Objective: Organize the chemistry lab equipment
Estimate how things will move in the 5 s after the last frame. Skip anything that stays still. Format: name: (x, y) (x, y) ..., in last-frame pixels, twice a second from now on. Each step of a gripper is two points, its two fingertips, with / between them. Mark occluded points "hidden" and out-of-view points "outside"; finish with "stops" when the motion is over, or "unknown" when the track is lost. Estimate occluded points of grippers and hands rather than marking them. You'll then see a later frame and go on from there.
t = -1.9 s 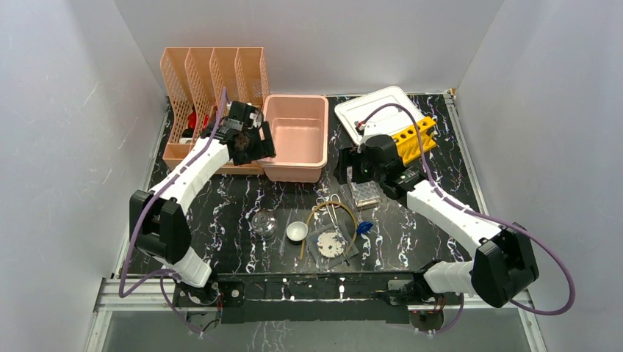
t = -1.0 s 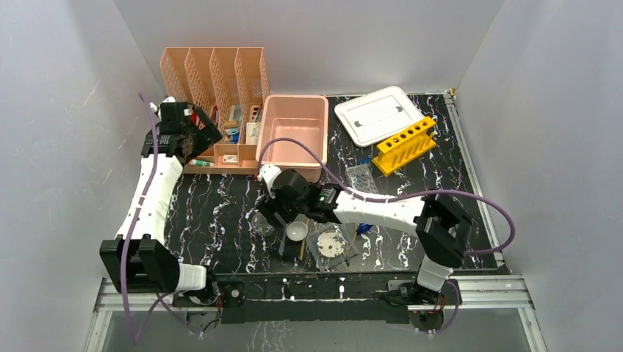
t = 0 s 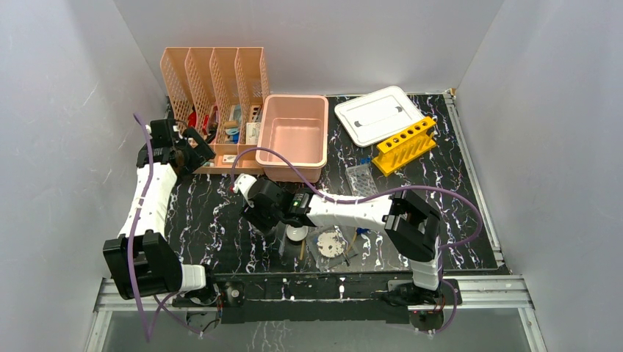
clear glass beaker: (264, 224) (265, 224) (266, 223) (269, 193) (272, 163) (281, 144) (293, 146) (298, 155) (299, 156) hidden (299, 156)
robot's left gripper: (189, 175)/(213, 156) (190, 177)/(214, 158) (190, 180)/(214, 161) (190, 180)/(214, 161) (191, 181)/(215, 163) (193, 182)/(216, 163) (195, 183)/(218, 165) (196, 184)/(219, 166) (197, 183)/(220, 166) (202, 180)/(221, 165) (202, 179)/(221, 164)
robot's right gripper: (256, 225)/(266, 211) (257, 223)/(265, 211) (259, 220)/(263, 214) (249, 205)/(253, 199) (260, 154)/(265, 149) (283, 127)/(289, 124) (290, 146)/(295, 143) (290, 153)/(301, 146) (290, 129)/(307, 120) (299, 199)/(310, 189) (303, 226)/(313, 218)

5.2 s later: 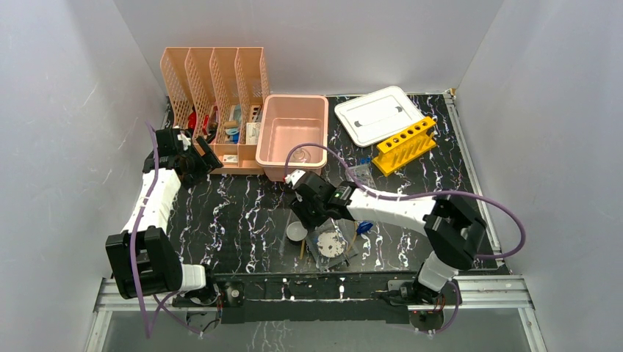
small white porcelain dish: (297, 231) (296, 232) (295, 234) (293, 234) (283, 192) (281, 128) (284, 130) (282, 138) stops
robot's left gripper: (202, 179)/(221, 164) (202, 180)/(222, 165) (202, 181)/(222, 166) (202, 182)/(222, 167) (202, 182)/(222, 167) (203, 181)/(223, 167) (204, 183)/(224, 168) (204, 183)/(224, 168) (204, 183)/(224, 168) (202, 178)/(223, 163) (210, 167)/(230, 155)
robot's right gripper: (304, 226)/(314, 217) (300, 230)/(307, 224) (300, 232)/(305, 228) (298, 225)/(299, 225) (287, 175)/(288, 175) (288, 115)/(288, 115) (289, 124)/(290, 124) (288, 138)/(288, 138) (282, 138)/(295, 132) (289, 102)/(304, 95) (322, 170)/(342, 161)

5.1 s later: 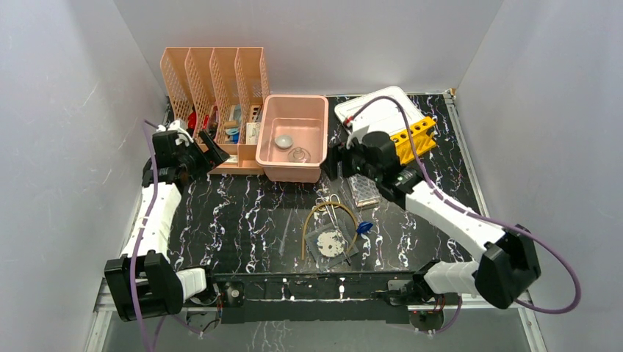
wire gauze square with white centre: (331, 245) (331, 245) (330, 245) (327, 246) (324, 230) (321, 215) stops
robot's left gripper: (209, 168)/(229, 155) (227, 168)/(248, 158) (227, 169)/(249, 159) (225, 170)/(248, 160) (225, 170)/(248, 160) (225, 170)/(248, 160) (224, 171)/(247, 160) (231, 169)/(254, 160) (291, 193)/(292, 193) (306, 211)/(307, 211) (308, 205)/(309, 205)
robot's right gripper: (321, 164)/(340, 156) (334, 218)/(353, 210) (333, 233)/(349, 225) (336, 229)/(338, 228) (334, 222)/(334, 222) (324, 189)/(324, 189) (314, 181)/(328, 172) (328, 217)/(347, 209) (337, 209)/(338, 208) (337, 202)/(338, 201) (340, 209)/(342, 208)

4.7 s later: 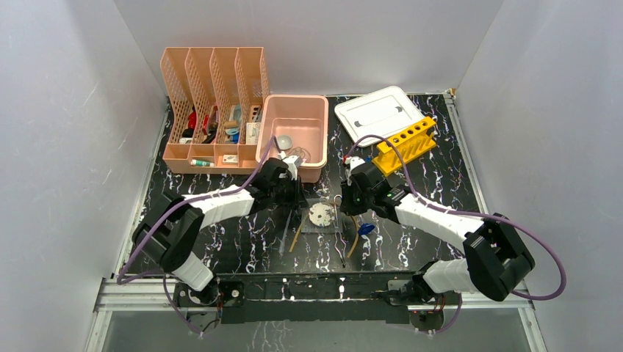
wire gauze square with white centre: (321, 215) (321, 215) (321, 215) (321, 215) (321, 214) (320, 214) (320, 214) (319, 211) (316, 201) (308, 180) (299, 155)
robot's left gripper: (307, 206)/(308, 206) (306, 203)/(307, 203) (303, 206)/(305, 206) (300, 223)/(301, 223) (304, 223)/(305, 223) (304, 222)/(305, 222) (305, 222)/(306, 222) (305, 222)/(306, 222) (300, 215)/(306, 215) (292, 189)/(300, 189) (275, 187)/(286, 188)
robot's right gripper: (340, 208)/(342, 208) (340, 209)/(343, 208) (339, 208)/(344, 207) (339, 206)/(344, 205) (340, 209)/(345, 208) (334, 216)/(351, 213) (332, 222)/(342, 220) (336, 216)/(336, 216) (330, 202)/(330, 202) (318, 174)/(318, 174) (312, 139)/(312, 139)

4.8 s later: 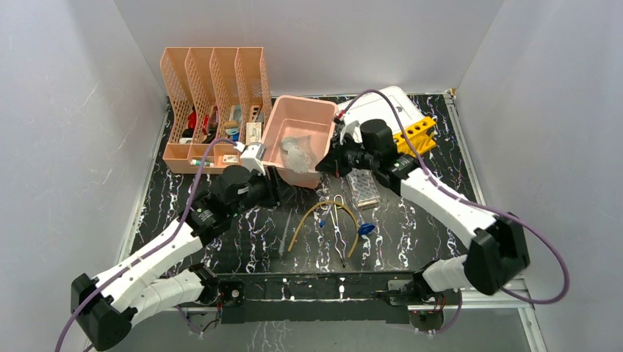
wire gauze square with white centre: (299, 157) (299, 151) (299, 146) (300, 141) (306, 141) stops
clear plastic pipette: (285, 234) (285, 234) (285, 234) (285, 234) (285, 234) (285, 234) (288, 234) (291, 222) (294, 205) (293, 171) (292, 142)
robot's left gripper: (286, 188)/(296, 188) (273, 185)/(284, 186) (272, 183)/(284, 184) (273, 182)/(285, 183) (274, 182)/(300, 185) (283, 191)/(295, 193) (275, 212)/(287, 214) (282, 224)/(294, 225) (286, 227)/(287, 227) (296, 194)/(298, 194) (292, 132)/(294, 132)
robot's right gripper: (316, 167)/(316, 167) (310, 131)/(310, 131) (303, 122)/(303, 122) (304, 125)/(304, 125) (295, 113)/(312, 107) (321, 128)/(339, 123) (332, 153)/(352, 148) (331, 156)/(349, 151) stops

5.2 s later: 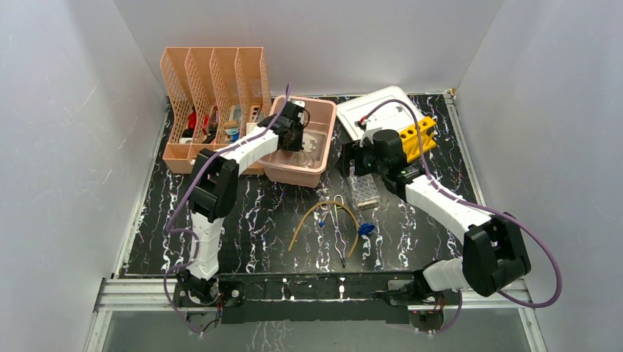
amber rubber tubing: (325, 225) (325, 225) (325, 225) (325, 224) (327, 222) (327, 222) (322, 206) (316, 189) (304, 145) (299, 126) (299, 139)
robot's left gripper: (295, 148)/(296, 148) (286, 134)/(304, 135) (278, 120)/(296, 121) (276, 130)/(294, 130) (276, 131)/(294, 131) (277, 131)/(294, 132) (276, 135)/(294, 136) (277, 135)/(294, 136) (273, 136)/(290, 136) (267, 135)/(284, 135) (263, 137)/(281, 137)
robot's right gripper: (335, 164)/(354, 159) (333, 167)/(352, 161) (330, 199)/(343, 193) (334, 208)/(341, 205) (336, 207)/(348, 201) (339, 203)/(350, 199) (344, 202)/(344, 202) (340, 190)/(340, 190) (320, 148)/(320, 148) (307, 96)/(307, 96) (299, 116)/(310, 111)

